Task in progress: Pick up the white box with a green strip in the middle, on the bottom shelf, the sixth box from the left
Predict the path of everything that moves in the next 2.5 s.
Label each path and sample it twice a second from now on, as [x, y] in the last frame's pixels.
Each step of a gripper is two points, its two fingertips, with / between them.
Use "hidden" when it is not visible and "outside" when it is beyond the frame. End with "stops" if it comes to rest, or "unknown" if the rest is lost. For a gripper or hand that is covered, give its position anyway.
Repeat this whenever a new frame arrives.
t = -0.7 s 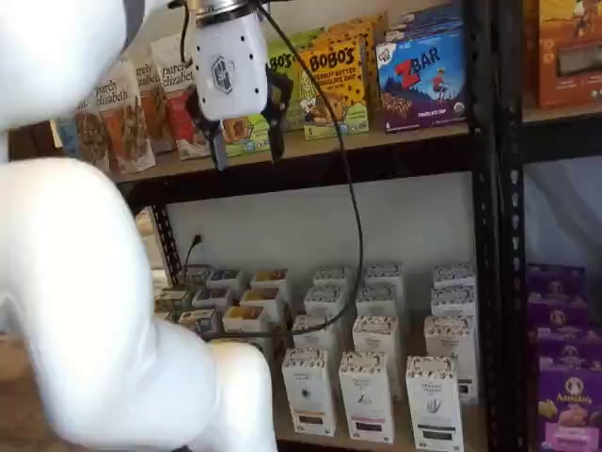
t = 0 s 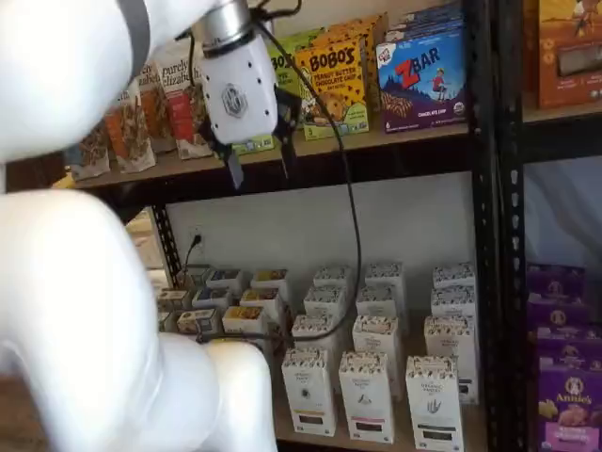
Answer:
gripper: [240, 180]/[289, 170] [275, 239]/[322, 231] [309, 299]/[354, 294] [330, 338]/[372, 335] [344, 353]/[384, 349] [369, 359]/[408, 357]

